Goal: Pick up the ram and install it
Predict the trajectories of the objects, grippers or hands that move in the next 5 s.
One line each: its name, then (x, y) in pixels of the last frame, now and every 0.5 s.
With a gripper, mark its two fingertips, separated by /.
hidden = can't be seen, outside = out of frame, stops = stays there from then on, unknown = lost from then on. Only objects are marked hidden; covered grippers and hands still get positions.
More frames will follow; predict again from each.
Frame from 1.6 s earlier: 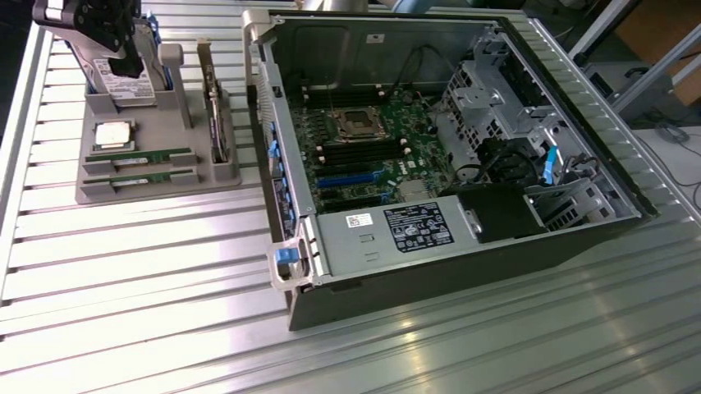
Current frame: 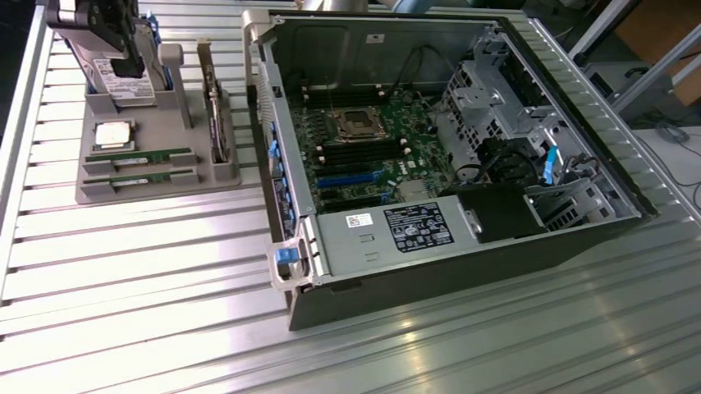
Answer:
black robot gripper: (128, 77)/(136, 69) (128, 77)/(136, 70) (127, 82)/(134, 75) (127, 83)/(134, 75) (128, 85)/(135, 78) (129, 88)/(136, 80) (130, 90)/(137, 82) (131, 92)/(137, 84) (131, 94)/(137, 86) stops

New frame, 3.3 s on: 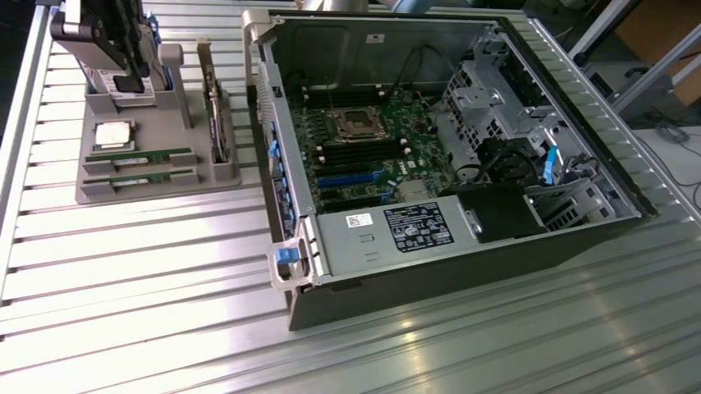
black robot gripper: (130, 91)/(137, 83) (131, 93)/(137, 85) (132, 95)/(137, 87) (133, 98)/(138, 89) (133, 100)/(138, 91) (134, 102)/(138, 93) (135, 103)/(139, 94) (135, 104)/(139, 95) (136, 106)/(139, 97) stops

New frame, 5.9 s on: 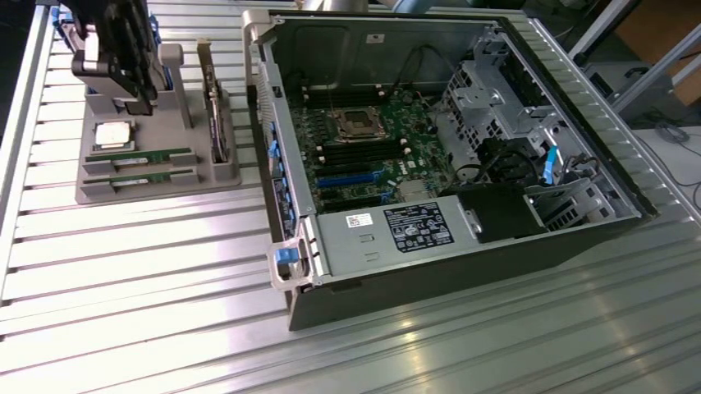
black robot gripper: (140, 114)/(142, 105) (141, 116)/(143, 107) (141, 117)/(144, 109) (142, 119)/(144, 110) (143, 121)/(145, 112) (144, 123)/(145, 114) (145, 125)/(146, 116) (146, 127)/(147, 119) (146, 129)/(147, 121) stops

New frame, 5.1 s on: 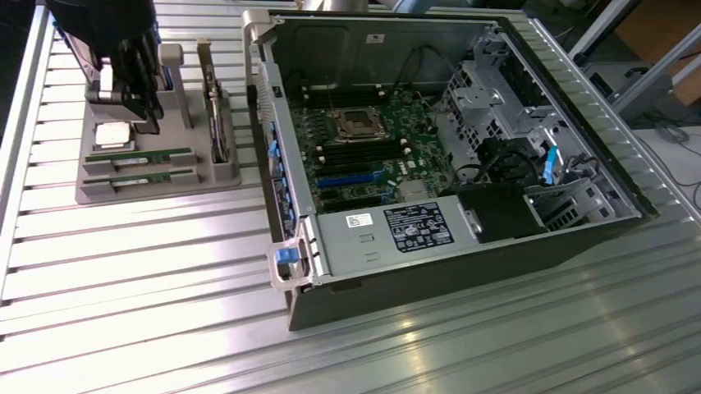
black robot gripper: (148, 134)/(149, 125) (149, 135)/(150, 126) (149, 137)/(150, 128) (150, 139)/(151, 130) (151, 140)/(152, 132) (151, 142)/(152, 133) (152, 143)/(153, 134) stops

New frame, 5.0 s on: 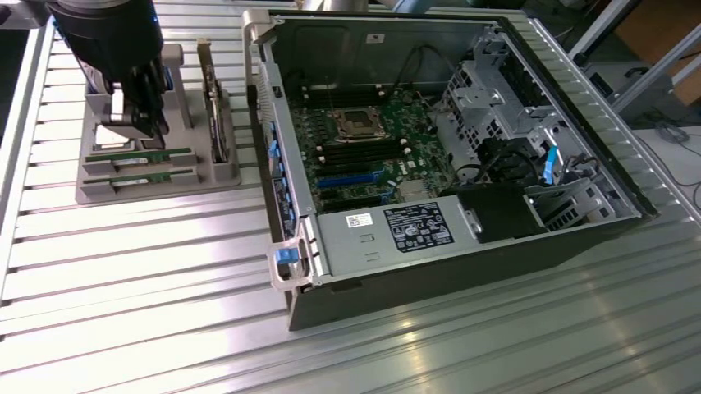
black robot gripper: (154, 148)/(154, 139) (155, 149)/(155, 140) (156, 150)/(156, 141) (156, 151)/(156, 143) (157, 153)/(157, 144) (158, 154)/(158, 146) (159, 156)/(159, 147) (159, 158)/(159, 149) stops

